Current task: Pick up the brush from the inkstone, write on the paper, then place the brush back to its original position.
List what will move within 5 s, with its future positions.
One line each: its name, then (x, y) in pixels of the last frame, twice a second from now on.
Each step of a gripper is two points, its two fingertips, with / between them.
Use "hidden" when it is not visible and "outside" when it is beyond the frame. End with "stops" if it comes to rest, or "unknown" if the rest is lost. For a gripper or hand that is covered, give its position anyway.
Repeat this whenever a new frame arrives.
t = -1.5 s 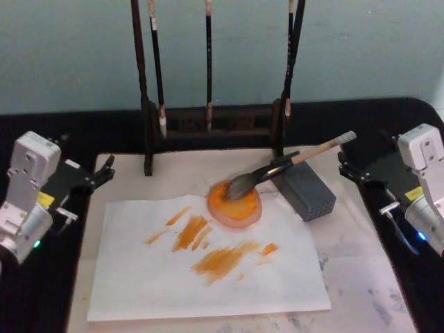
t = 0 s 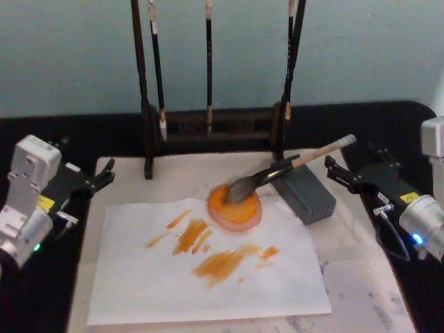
robot's right gripper: (328, 155)/(366, 142) (330, 149)/(357, 161) (325, 147)/(346, 165) (324, 136)/(340, 159) (319, 128)/(334, 152) (319, 128)/(333, 152) (317, 130)/(331, 153) (317, 129)/(331, 153) (319, 133)/(329, 149) (323, 139)/(326, 145) (323, 140)/(326, 144)

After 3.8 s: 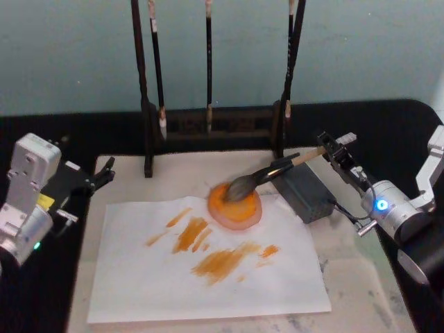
large calligraphy brush with wooden handle: (287, 164) (287, 166) (287, 167) (287, 167) (290, 159) (285, 138) (279, 123) (272, 124) (264, 124) (266, 147) (267, 170)
robot's right gripper: (318, 131)/(330, 151) (321, 137)/(327, 146) (323, 140)/(326, 144) (323, 140)/(326, 144) (326, 128)/(328, 133) (316, 101)/(319, 105) (302, 77)/(307, 78) (284, 79)/(290, 77) (265, 86)/(272, 81) (261, 106)/(268, 100) (265, 135)/(271, 128)

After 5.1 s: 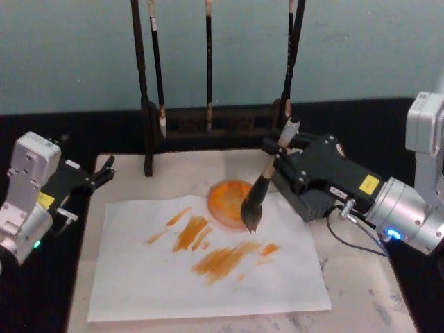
large calligraphy brush with wooden handle: (267, 175) (266, 193) (264, 209) (260, 217) (263, 214) (267, 206) (270, 198) (275, 191) (280, 183) (282, 170) (278, 148)
robot's right gripper: (265, 139)/(271, 132) (265, 155)/(270, 148) (260, 173)/(266, 165) (257, 183)/(262, 176) (261, 177)/(267, 170) (265, 170)/(270, 163) (267, 164)/(273, 157) (271, 159)/(277, 153) (277, 153)/(283, 146) (277, 141)/(284, 133) (280, 108)/(287, 103)

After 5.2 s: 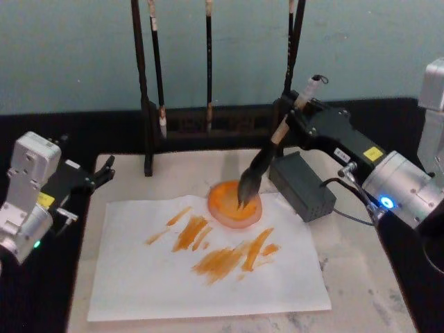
large calligraphy brush with wooden handle: (276, 139) (279, 141) (282, 145) (284, 152) (282, 157) (283, 159) (283, 162) stops
robot's right gripper: (284, 97)/(290, 94) (297, 92)/(302, 94) (314, 105)/(318, 109) (316, 113)/(320, 118) (313, 121)/(317, 126) (315, 124)/(318, 128) (316, 127)/(319, 131) (317, 132)/(320, 137) (318, 132)/(321, 137) (313, 125)/(323, 142) (310, 121)/(327, 147)

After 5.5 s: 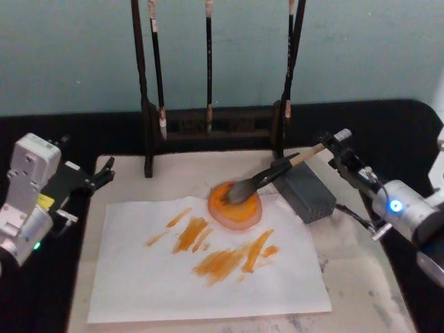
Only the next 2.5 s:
robot's right gripper: (320, 133)/(336, 158) (327, 146)/(356, 155) (320, 157)/(360, 150) (317, 162)/(358, 151) stops

